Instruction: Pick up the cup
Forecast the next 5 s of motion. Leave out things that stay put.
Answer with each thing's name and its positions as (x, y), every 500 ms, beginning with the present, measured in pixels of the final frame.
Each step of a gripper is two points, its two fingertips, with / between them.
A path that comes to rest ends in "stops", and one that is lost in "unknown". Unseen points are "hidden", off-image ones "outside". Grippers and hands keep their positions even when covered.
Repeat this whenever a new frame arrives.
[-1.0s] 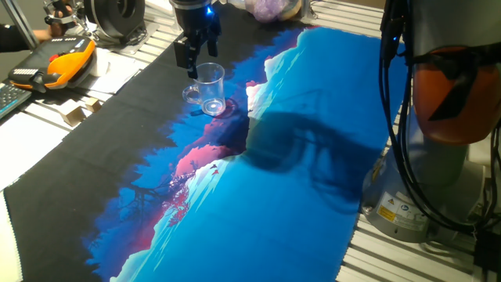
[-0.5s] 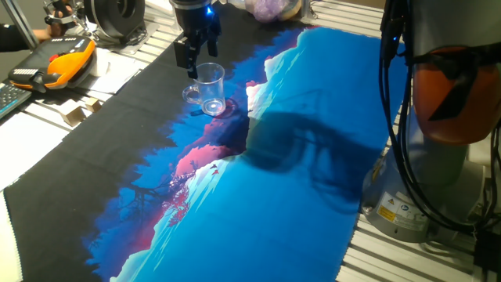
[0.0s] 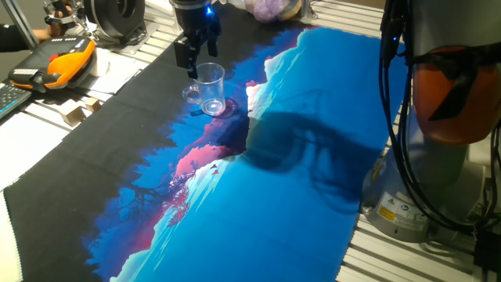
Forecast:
black robot gripper: (193, 78)/(213, 56) (198, 76)/(210, 61) (202, 75)/(208, 66) (204, 72)/(207, 67) (204, 72)/(207, 67) (202, 73)/(206, 68) (197, 76)/(204, 69) (193, 82)/(200, 74) (196, 85)/(204, 77) (194, 87)/(204, 76) (196, 89)/(205, 78)

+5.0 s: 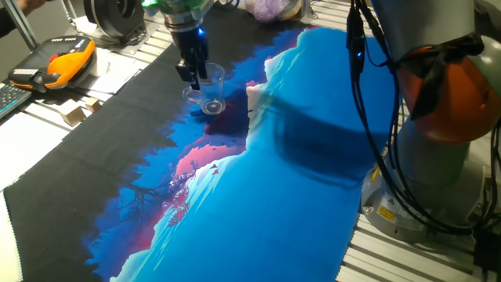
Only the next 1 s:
black robot gripper: (196, 89)/(205, 78) (200, 87)/(203, 81) (203, 81)/(204, 77)

